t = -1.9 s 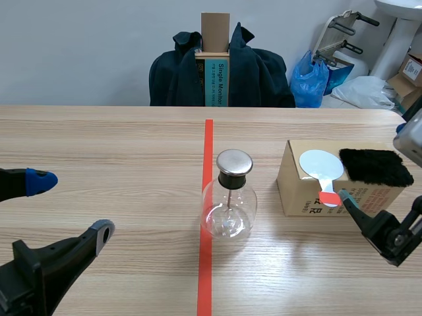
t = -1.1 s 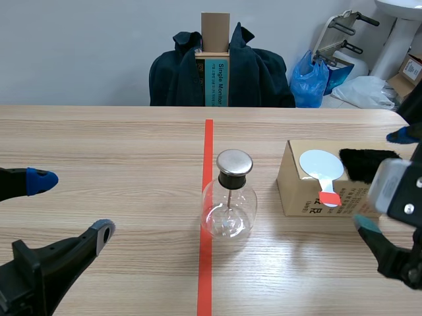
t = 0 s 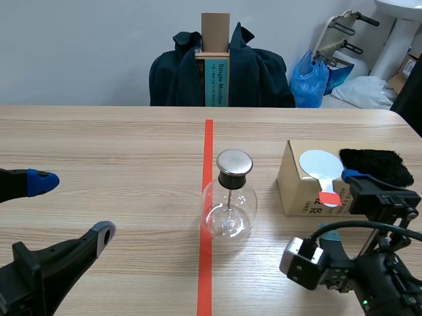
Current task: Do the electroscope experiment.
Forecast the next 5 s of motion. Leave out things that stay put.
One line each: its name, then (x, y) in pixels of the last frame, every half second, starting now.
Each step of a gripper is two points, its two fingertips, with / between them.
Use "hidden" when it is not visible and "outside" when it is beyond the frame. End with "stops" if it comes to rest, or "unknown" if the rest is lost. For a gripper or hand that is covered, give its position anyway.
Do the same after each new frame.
white round paddle with red-taped handle: (323, 172) (323, 172) (323, 170) (324, 168) (355, 98) hidden hidden hidden hidden hidden (276, 118)
robot's left gripper: (58, 186)/(109, 224) (58, 186)/(109, 223) (58, 186)/(109, 223) (58, 186)/(109, 223) (58, 185)/(109, 223) (58, 186)/(109, 223) (58, 186)/(108, 224) (129, 262)/(129, 262) (176, 232)/(176, 232) (188, 225)/(188, 225) (188, 225)/(188, 225)
robot's right gripper: (326, 223)/(350, 175) (319, 214)/(344, 167) (327, 200)/(335, 185) (329, 194)/(331, 191) (368, 135)/(369, 134) outside outside outside outside outside (303, 144)/(303, 143)

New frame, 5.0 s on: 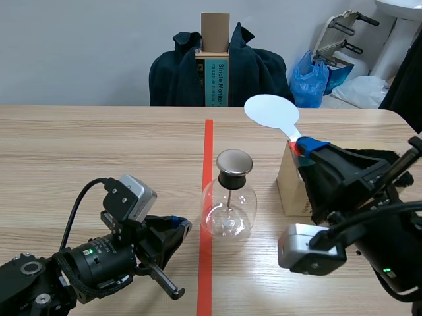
white round paddle with red-taped handle: (276, 118) (289, 129) (286, 139) (249, 153) (240, 157) (277, 142) (298, 135) (279, 141) (244, 156) (244, 157) (284, 141)
robot's right gripper: (303, 144)/(303, 143) (312, 159)/(312, 159) (307, 161)/(308, 160) (278, 177)/(278, 176) (271, 181)/(272, 180) (299, 163)/(299, 163) (322, 155)/(323, 154) (304, 161)/(304, 160) (271, 181)/(272, 180) (268, 184)/(268, 183) (304, 161)/(304, 160)

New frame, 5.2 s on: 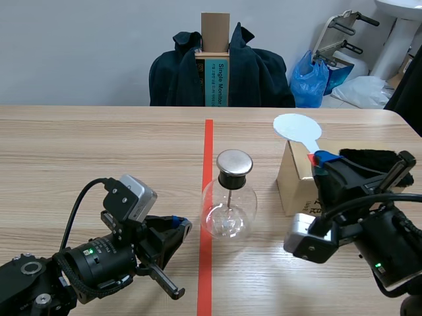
white round paddle with red-taped handle: (301, 134) (385, 80) hidden hidden hidden (405, 145) (391, 170) (392, 174) (390, 174) (388, 174) (386, 172)
robot's left gripper: (188, 225)/(188, 225) (188, 225)/(188, 225) (188, 225)/(188, 225) (131, 249)/(131, 249) (97, 241)/(108, 260) (85, 217)/(126, 284) stops
robot's right gripper: (322, 156)/(322, 155) (408, 99)/(410, 98) outside outside outside (404, 176)/(405, 176) (407, 192)/(408, 191) (395, 199)/(396, 198) (383, 198)/(383, 198) (390, 204)/(390, 203) (392, 203)/(393, 202)

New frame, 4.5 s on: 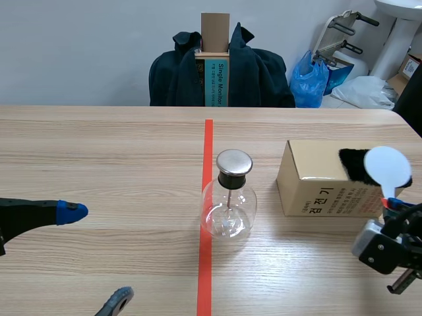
white round paddle with red-taped handle: (388, 174) (386, 172) (384, 170) (378, 168) (360, 168) (374, 161) (410, 132) hidden hidden hidden (340, 0)
robot's left gripper: (85, 218)/(126, 285) (85, 218)/(126, 285) (85, 218)/(126, 285) (85, 218)/(126, 285) (85, 218)/(126, 285) (85, 218)/(126, 285) (85, 219)/(126, 286) (85, 219)/(126, 286) (141, 228)/(141, 228) (183, 224)/(183, 224) (185, 226)/(185, 226)
robot's right gripper: (390, 204)/(390, 203) (392, 203)/(393, 202) (385, 196)/(385, 195) (375, 195)/(375, 194) (375, 196)/(376, 195) (381, 196)/(381, 195) outside outside outside outside outside

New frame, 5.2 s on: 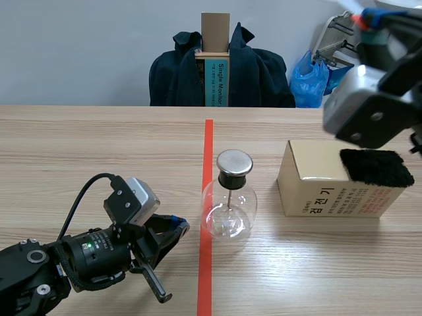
white round paddle with red-taped handle: (340, 0) (286, 78) (291, 129) (282, 136) (271, 144) (253, 152) (254, 153) (281, 144) (300, 138) (265, 149) (253, 155)
robot's right gripper: (359, 22)/(360, 21) (311, 99)/(312, 98) (313, 146)/(313, 145) (309, 154)/(310, 153) (298, 160)/(298, 159) (282, 173)/(282, 172) (282, 175)/(282, 174) (313, 160)/(314, 159) (324, 157)/(324, 156) (294, 168)/(294, 167) (279, 177)/(279, 176)

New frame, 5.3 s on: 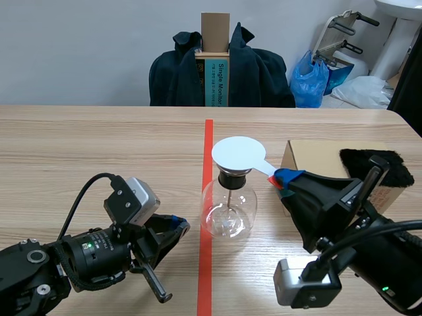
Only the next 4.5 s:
white round paddle with red-taped handle: (245, 159) (286, 142) (318, 135) (283, 144) (258, 152) (255, 153) (256, 153) (256, 153) (280, 144) (316, 135)
robot's right gripper: (278, 178)/(279, 177) (314, 160)/(314, 159) (340, 154)/(340, 153) (306, 163)/(307, 162) (287, 172)/(287, 172) (287, 172)/(287, 171) (287, 172)/(287, 171) (287, 172)/(287, 171) (302, 165)/(302, 164) (345, 153)/(345, 152)

